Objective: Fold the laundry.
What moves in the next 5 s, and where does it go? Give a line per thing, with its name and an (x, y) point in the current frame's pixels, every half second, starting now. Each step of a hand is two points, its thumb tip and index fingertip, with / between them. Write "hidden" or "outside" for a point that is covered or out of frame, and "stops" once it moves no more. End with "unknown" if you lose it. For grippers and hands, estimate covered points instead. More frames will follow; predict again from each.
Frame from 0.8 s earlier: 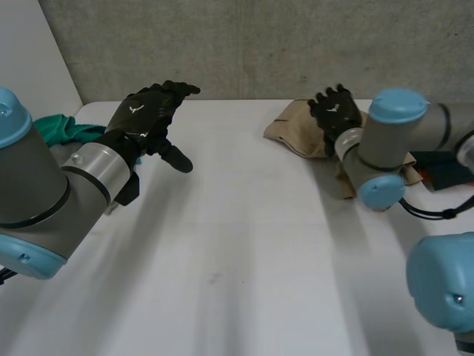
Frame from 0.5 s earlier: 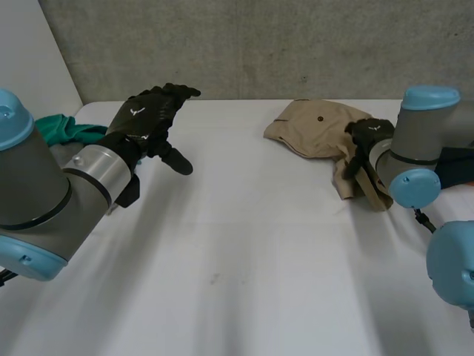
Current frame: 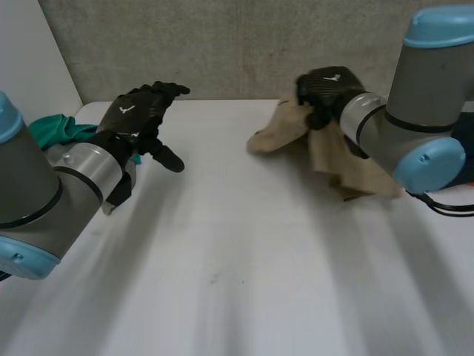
khaki shorts: (330, 145) (264, 211) (240, 198) (215, 185) (226, 207) (230, 223) (227, 172) (258, 171) (256, 146) (254, 150) (270, 213)
left robot hand: (181, 168)/(188, 91) (161, 211)/(176, 136) (152, 154)/(161, 102) (142, 97)/(145, 67) (248, 196)/(276, 136) (181, 285)/(212, 215) (147, 144)/(160, 112) (152, 102)/(158, 85) (160, 125)/(166, 111) (171, 159)/(181, 134) (182, 197)/(206, 146)
right robot hand: (311, 123)/(301, 102) (267, 228)/(241, 159) (305, 236)/(279, 166) (342, 244)/(317, 173) (370, 229)/(349, 161) (340, 254)/(302, 197) (342, 151)/(327, 124) (360, 106)/(349, 86) (349, 120)/(340, 102) (347, 163)/(335, 144) (372, 238)/(348, 212)

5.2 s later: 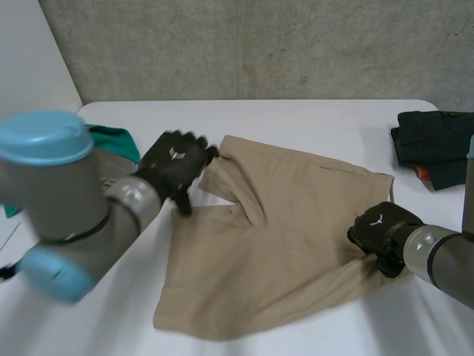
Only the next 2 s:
khaki shorts: (276, 239) (275, 236) (272, 237) (278, 255) (285, 273)
left robot hand: (187, 213)/(216, 151) (214, 187)/(227, 168) (194, 196)/(211, 171) (189, 276)/(204, 254) (183, 355)/(198, 337)
right robot hand: (381, 268)/(353, 240) (381, 266)/(354, 234) (380, 271)/(350, 239) (399, 300)/(365, 272) (418, 329)/(379, 306)

